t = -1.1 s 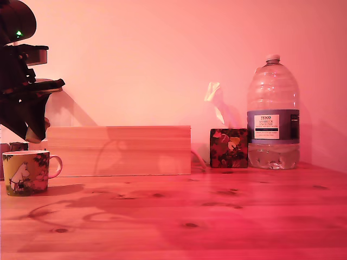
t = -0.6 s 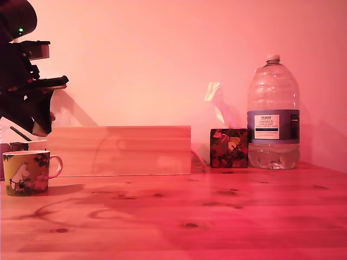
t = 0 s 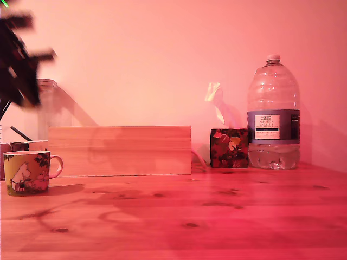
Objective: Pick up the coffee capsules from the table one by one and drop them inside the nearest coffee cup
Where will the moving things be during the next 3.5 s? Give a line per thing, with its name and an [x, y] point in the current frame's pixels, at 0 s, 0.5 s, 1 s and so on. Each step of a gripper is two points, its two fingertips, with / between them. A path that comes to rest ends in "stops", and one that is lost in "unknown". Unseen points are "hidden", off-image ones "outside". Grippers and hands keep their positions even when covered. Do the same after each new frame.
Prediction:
coffee capsule: [30, 99] [14, 94] [18, 99] [30, 115] [32, 131] hidden hidden hidden
black robot gripper: [21, 107]/[38, 106] [5, 103]/[21, 102] [8, 107]/[24, 107] [20, 123]/[35, 123] [22, 138]/[37, 138] [20, 141]/[42, 140] [18, 140]/[48, 139] [25, 100]/[47, 98]

